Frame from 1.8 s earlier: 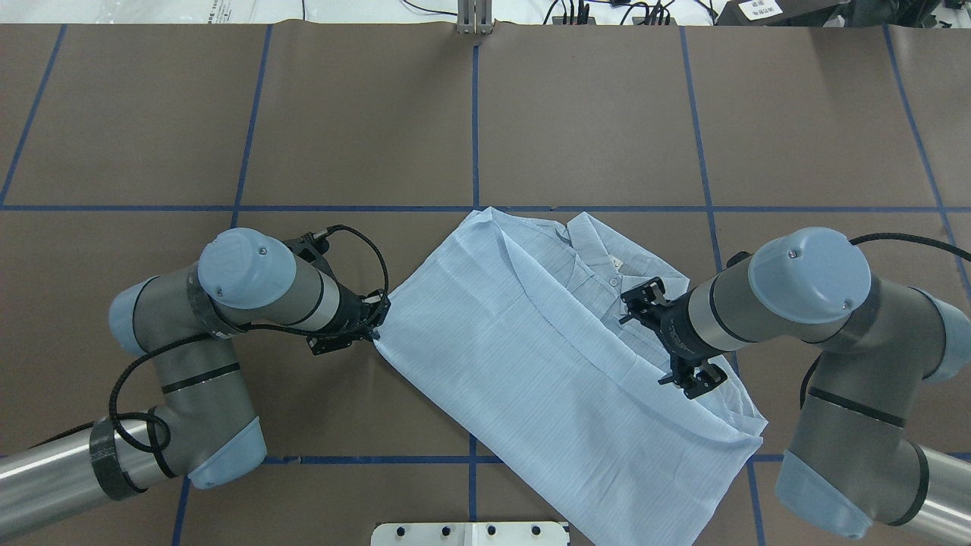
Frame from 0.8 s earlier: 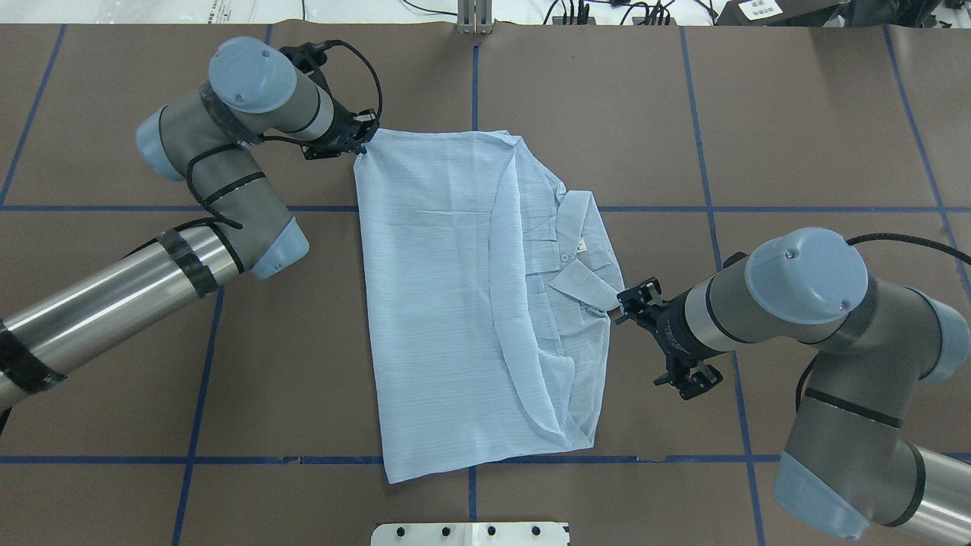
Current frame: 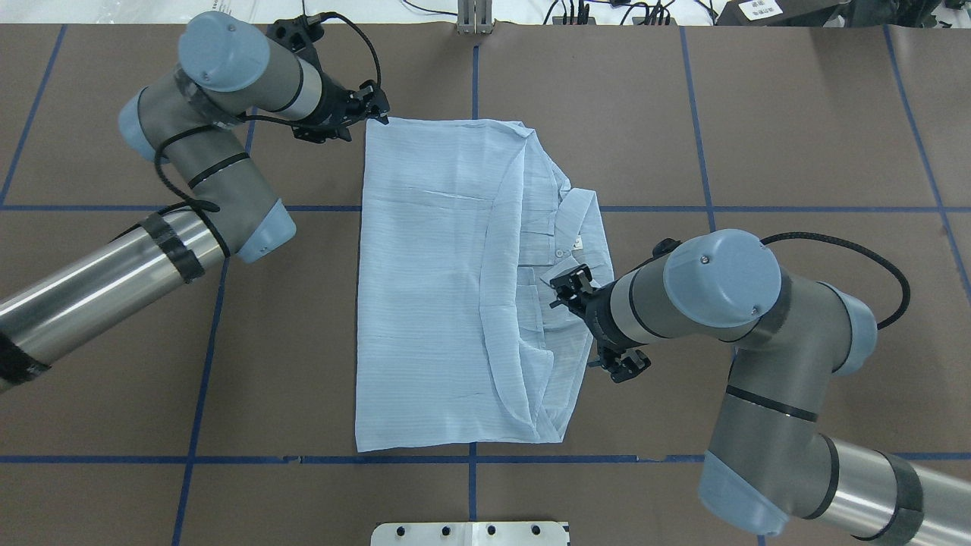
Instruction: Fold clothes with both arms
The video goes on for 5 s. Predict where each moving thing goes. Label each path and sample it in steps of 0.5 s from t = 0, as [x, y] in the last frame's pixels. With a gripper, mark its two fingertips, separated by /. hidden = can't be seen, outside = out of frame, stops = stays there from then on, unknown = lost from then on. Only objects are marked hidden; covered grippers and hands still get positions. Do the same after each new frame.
robot's left gripper: [351, 136]/[382, 122] [278, 159]/[325, 143] [224, 166]/[272, 156] [216, 167]/[265, 158] [214, 169]/[262, 159] [214, 169]/[262, 159] [214, 167]/[262, 157] [215, 166]/[263, 156] [210, 171]/[258, 161] [212, 178]/[261, 169] [218, 182]/[266, 169]
robot's right gripper: [556, 307]/[591, 359] [506, 355]/[558, 390] [486, 384]/[547, 384] [484, 376]/[540, 361] [489, 368]/[541, 349] [512, 355]/[564, 335] [572, 359]/[627, 338] [607, 370]/[666, 351] [545, 390]/[605, 404] [528, 400]/[575, 440] [540, 393]/[571, 441]

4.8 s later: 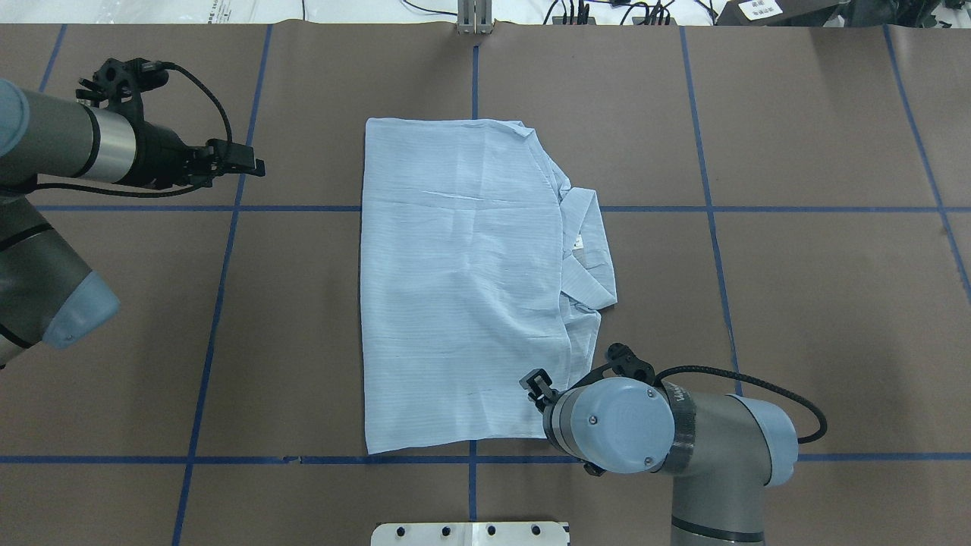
robot's left gripper: [214, 180]/[263, 170] [221, 183]/[269, 167] [222, 184]/[270, 167] [222, 183]/[269, 165] [222, 182]/[269, 164] [239, 198]/[285, 177] [313, 307]/[359, 276] [344, 411]/[392, 377] [350, 459]/[396, 427] [360, 464]/[392, 441] [380, 452]/[380, 452]
robot's right gripper: [535, 397]/[573, 444] [544, 394]/[571, 439] [546, 398]/[572, 441] [547, 402]/[572, 442] [557, 423]/[557, 424] [559, 428]/[559, 429] [564, 433]/[564, 434] [563, 441]/[563, 441] stops

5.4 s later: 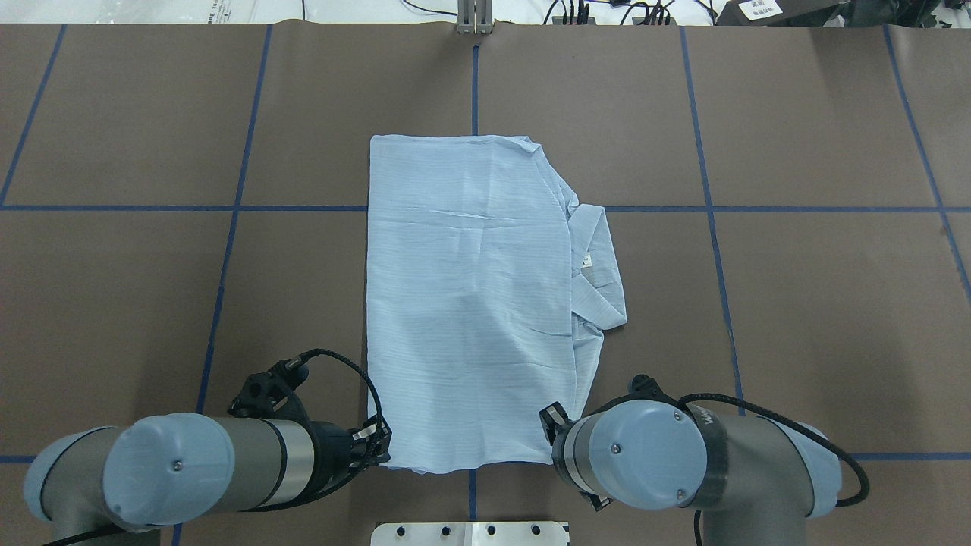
light blue shirt: [482, 305] [483, 293] [484, 281] [485, 267] [485, 253] [485, 242] [484, 234] stops
robot's left gripper: [384, 453]/[385, 453] [386, 460]/[386, 460] [377, 366]/[377, 365] [379, 271]/[379, 270] [391, 212]/[391, 212] [389, 168]/[390, 167] [384, 156]/[384, 156] [376, 160]/[386, 151] [364, 144]/[377, 133] [288, 135]/[304, 128] [114, 112]/[132, 113]
robot's right gripper: [560, 453]/[560, 454] [573, 454]/[573, 454] [577, 386]/[577, 386] [565, 287]/[565, 287] [552, 215]/[552, 215] [547, 180]/[547, 180] [546, 162]/[546, 162] [543, 158]/[545, 162] [540, 127]/[561, 157] [613, 132]/[652, 168] [746, 123]/[797, 149]

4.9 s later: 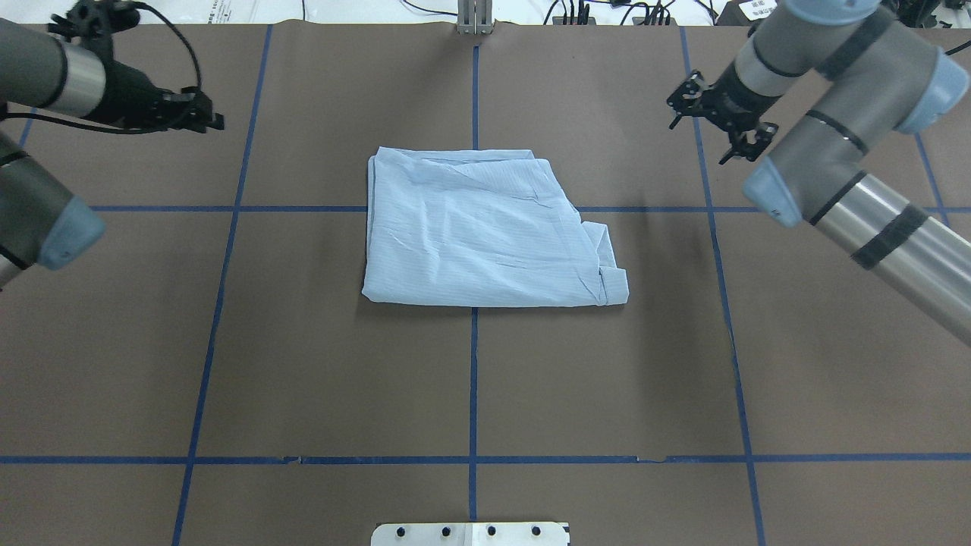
robot's left gripper: [147, 118]/[164, 117] outside outside outside outside outside outside outside outside outside outside
robot's right gripper: [722, 122]/[771, 150] [855, 148]/[914, 159] outside outside outside stops

